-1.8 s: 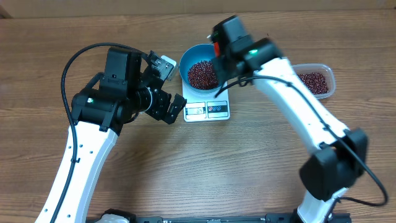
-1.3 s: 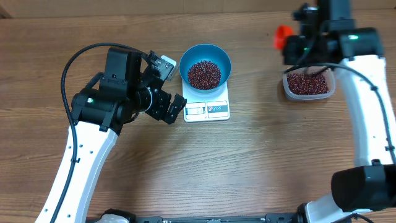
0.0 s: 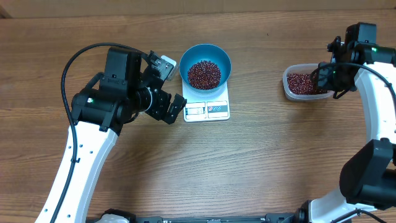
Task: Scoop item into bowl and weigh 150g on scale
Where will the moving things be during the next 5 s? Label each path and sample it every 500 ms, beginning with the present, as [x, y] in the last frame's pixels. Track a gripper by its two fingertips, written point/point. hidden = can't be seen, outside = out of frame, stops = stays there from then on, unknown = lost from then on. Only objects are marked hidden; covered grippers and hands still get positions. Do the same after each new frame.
robot's right gripper: [322, 84]/[322, 84] [321, 85]/[321, 85] [321, 85]/[321, 85] [318, 89]/[318, 89] [317, 91]/[317, 91] [314, 92]/[314, 92] [311, 93]/[311, 93] stops

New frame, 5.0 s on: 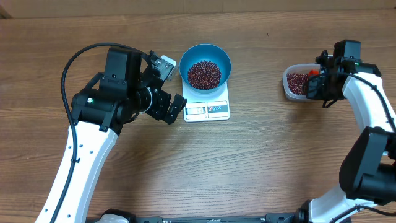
red measuring scoop: [315, 77] [312, 77] [310, 77] [307, 78] [302, 79] [300, 80] [302, 80] [316, 80] [314, 77] [285, 69] [240, 66]
robot's right gripper: [311, 93]/[311, 93] [307, 94]/[307, 94] [303, 94]/[303, 94] [298, 94]/[298, 94] [293, 93]/[293, 93] [293, 92]/[293, 92] [300, 91]/[300, 91] [315, 93]/[315, 93] [314, 90]/[314, 90] [287, 84]/[287, 84] [243, 79]/[243, 79]

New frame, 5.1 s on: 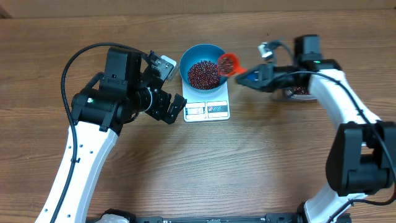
red measuring scoop: [231, 66] [210, 64] hidden hidden hidden [323, 57] hidden hidden hidden hidden [295, 79]
robot's right gripper: [233, 81]/[233, 81] [212, 78]/[212, 78] [219, 73]/[219, 73] [218, 73]/[218, 73] [251, 53]/[251, 53] [321, 67]/[321, 67] [322, 88]/[322, 88] [321, 92]/[321, 92] [313, 94]/[313, 94] [298, 95]/[298, 95] [289, 95]/[289, 95]

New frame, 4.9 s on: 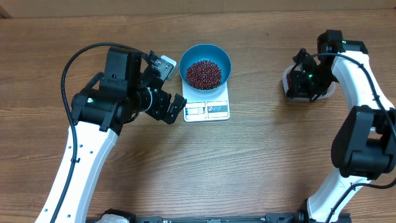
red measuring scoop: [293, 79] [304, 78] [317, 80] [316, 79] [315, 78] [314, 77] [312, 74] [283, 63] [232, 59] [215, 60] [211, 62]
robot's right gripper: [288, 96]/[288, 96] [302, 91]/[302, 91] [319, 92]/[319, 92] [317, 93]/[317, 93] [316, 92]/[316, 92] [316, 91]/[316, 91] [314, 89]/[314, 89] [286, 80]/[286, 80] [238, 74]/[238, 74] [220, 76]/[220, 76] [216, 79]/[216, 79]

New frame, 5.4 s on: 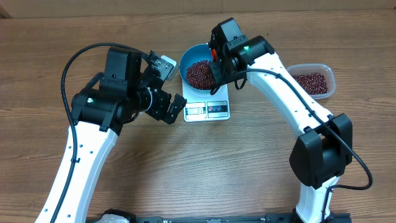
red measuring scoop: [215, 57] [218, 53] hidden hidden hidden hidden [280, 44] [314, 54] [312, 69] [313, 72] [317, 75]
robot's right gripper: [222, 75]/[222, 75] [226, 70]/[226, 70] [230, 68]/[230, 68] [231, 65]/[231, 65] [224, 65]/[224, 65] [229, 65]/[229, 65] [297, 59]/[297, 59] [313, 81]/[313, 81] [317, 88]/[317, 88] [322, 88]/[322, 88] [330, 91]/[330, 91]

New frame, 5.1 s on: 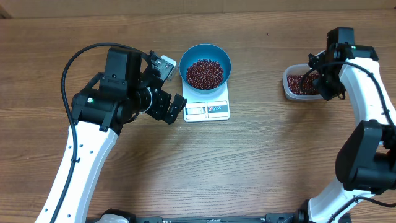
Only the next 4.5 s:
red measuring scoop: [318, 76] [314, 79] [309, 81] [303, 81] [298, 79] [296, 83] [303, 81] [304, 76] [311, 68] [269, 58]
robot's right gripper: [333, 91]/[333, 91] [329, 98]/[329, 98] [321, 104]/[321, 104] [306, 104]/[306, 104] [292, 102]/[292, 102] [291, 100]/[291, 100] [301, 95]/[301, 95] [305, 91]/[305, 91] [310, 84]/[310, 84] [269, 76]/[269, 76]

